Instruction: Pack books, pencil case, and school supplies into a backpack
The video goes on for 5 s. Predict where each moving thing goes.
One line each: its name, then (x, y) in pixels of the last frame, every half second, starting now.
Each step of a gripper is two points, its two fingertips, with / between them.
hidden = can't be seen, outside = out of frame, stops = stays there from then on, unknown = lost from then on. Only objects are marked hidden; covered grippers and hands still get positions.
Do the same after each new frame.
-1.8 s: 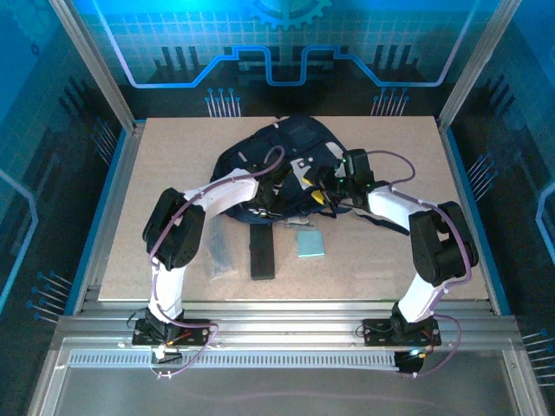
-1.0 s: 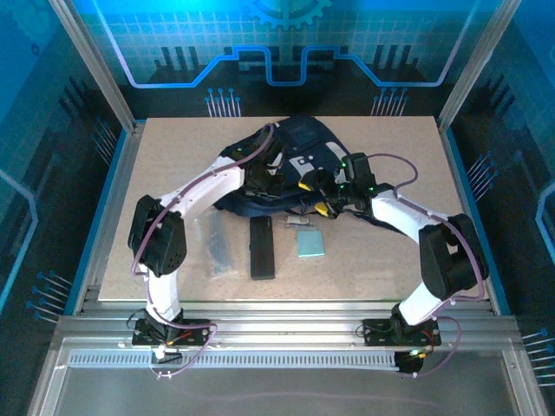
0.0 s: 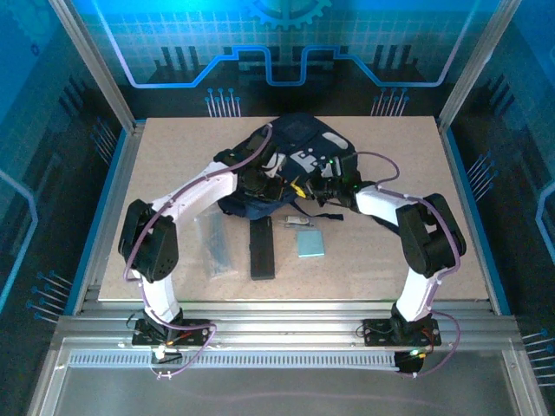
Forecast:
navy blue backpack: (288, 165) (295, 165) (300, 165) (300, 165) (301, 165) (300, 164) stops
left gripper: (277, 196)/(274, 194) (281, 201)/(278, 198) (286, 204)/(283, 200) (293, 203)/(290, 196) (296, 205)/(293, 198) (295, 206)/(293, 199) (294, 206)/(293, 198) (298, 200)/(300, 189) stops
right gripper: (290, 184)/(293, 186) (304, 185)/(306, 187) (312, 185)/(316, 190) (312, 183)/(320, 193) (308, 178)/(317, 190) (304, 180)/(312, 190) (307, 179)/(309, 181) (307, 172)/(309, 174) (307, 167)/(309, 170) stops

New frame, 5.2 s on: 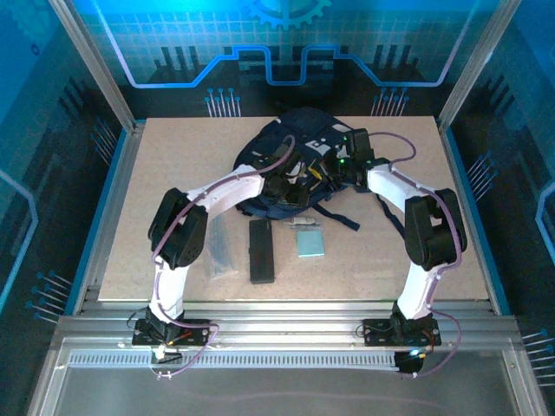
left gripper: (300, 200)/(304, 191) (304, 198)/(307, 190) (308, 198)/(311, 190) (310, 198)/(312, 190) (309, 196)/(311, 189) (308, 194)/(309, 187) (307, 192)/(309, 186) (308, 189)/(309, 185) (310, 189)/(312, 185) (308, 185)/(309, 182) (305, 182)/(306, 180)
right gripper: (309, 167)/(310, 170) (311, 166)/(313, 168) (311, 164)/(313, 166) (311, 163)/(313, 166) (311, 161)/(313, 163) (311, 158)/(313, 161) stops

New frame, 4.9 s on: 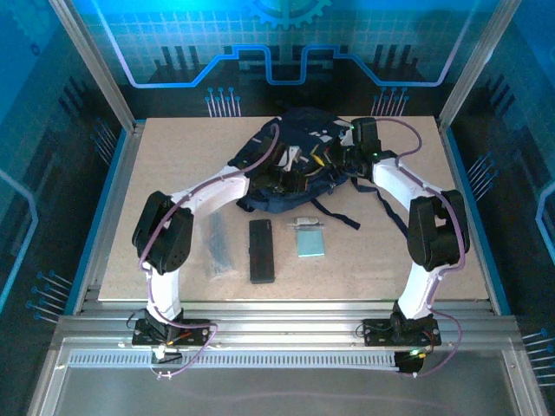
navy blue backpack: (295, 159) (295, 160) (293, 161) (291, 161) (295, 161) (304, 165) (314, 173) (317, 176) (315, 174) (312, 173) (310, 167)
left gripper: (305, 183)/(306, 180) (303, 180)/(304, 178) (297, 184)/(297, 181) (289, 187)/(290, 184) (270, 183)/(271, 180) (282, 184)/(283, 182) (313, 190)/(314, 187) (323, 192)/(324, 189) (309, 197)/(310, 194) (275, 192)/(276, 189) (267, 179)/(268, 177)
right gripper: (311, 154)/(313, 157) (311, 154)/(313, 157) (309, 159)/(310, 161) (307, 159)/(309, 162) (313, 155)/(315, 158) (332, 155)/(334, 158) (346, 158)/(351, 169) (336, 172)/(345, 187) (329, 179)/(334, 186) (329, 175)/(331, 178) (329, 164)/(331, 167)

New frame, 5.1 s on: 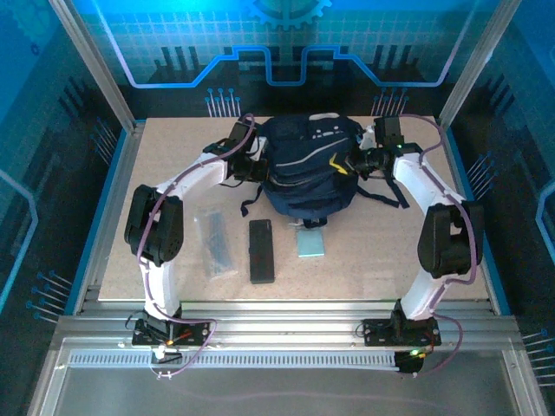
black pencil case: (261, 251) (261, 251) (261, 251) (261, 251) (261, 251) (262, 251) (277, 222) (334, 183) (388, 187) (392, 190) (387, 191)
left gripper: (267, 177)/(268, 174) (263, 159)/(263, 157) (237, 151)/(233, 141) (233, 169)/(225, 157) (216, 175)/(206, 163) (214, 173)/(203, 161) (230, 176)/(223, 164) (280, 187)/(281, 174) (317, 194)/(323, 183) (316, 183)/(319, 180) (313, 168)/(314, 166)
right gripper: (330, 161)/(331, 164) (330, 161)/(331, 164) (323, 164)/(331, 171) (285, 193)/(296, 200) (245, 257)/(291, 250) (246, 256)/(283, 253) (263, 226)/(290, 227) (318, 185)/(345, 195) (374, 190)/(398, 205) (378, 192)/(401, 208) (373, 193)/(395, 209)

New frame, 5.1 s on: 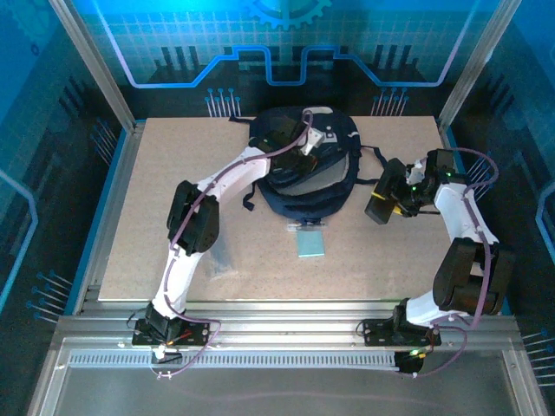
black pencil case: (386, 192) (346, 181) hidden hidden hidden hidden hidden hidden hidden hidden hidden
clear plastic stationery pouch: (216, 244) (216, 244) (216, 244) (216, 244) (216, 244) (216, 244) (216, 244) (216, 244) (220, 243) (226, 241) (237, 237)
left gripper: (312, 166)/(314, 164) (305, 153)/(307, 150) (304, 143)/(305, 141) (304, 137)/(305, 134) (308, 132)/(309, 129) (313, 141)/(314, 133) (288, 141)/(287, 129) (230, 147)/(223, 133) (204, 156)/(193, 142) (213, 158)/(202, 145) (222, 161)/(211, 147)
right gripper: (372, 193)/(395, 209) (332, 182)/(353, 198) (309, 170)/(324, 184) (296, 159)/(305, 171) (297, 156)/(303, 172) (304, 183)/(320, 199) (271, 220)/(295, 224) (220, 248)/(251, 239) (207, 253)/(238, 243) (222, 252)/(241, 245) (237, 250)/(245, 245)

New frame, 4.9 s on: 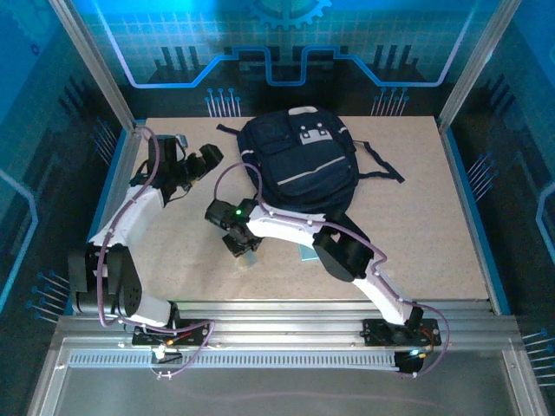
clear plastic stationery pouch: (232, 239) (253, 230) (255, 229) (254, 230) (252, 233) (250, 237) (246, 232) (305, 185) (351, 185) (389, 198) (389, 198)
left gripper: (221, 160)/(210, 146) (225, 162)/(215, 148) (228, 163)/(218, 149) (228, 164)/(218, 150) (227, 165)/(217, 151) (227, 166)/(216, 152) (226, 164)/(215, 150) (255, 169)/(251, 154) (288, 182)/(291, 168) (320, 197)/(330, 185) (319, 188)/(323, 184)
right gripper: (234, 251)/(243, 246) (249, 247)/(257, 242) (250, 246)/(266, 237) (246, 245)/(272, 232) (249, 246)/(266, 236) (255, 242)/(260, 238) (256, 235)/(259, 232) (312, 191)/(314, 193) (356, 192)/(358, 195) (393, 206)/(395, 209) (393, 206)/(395, 209)

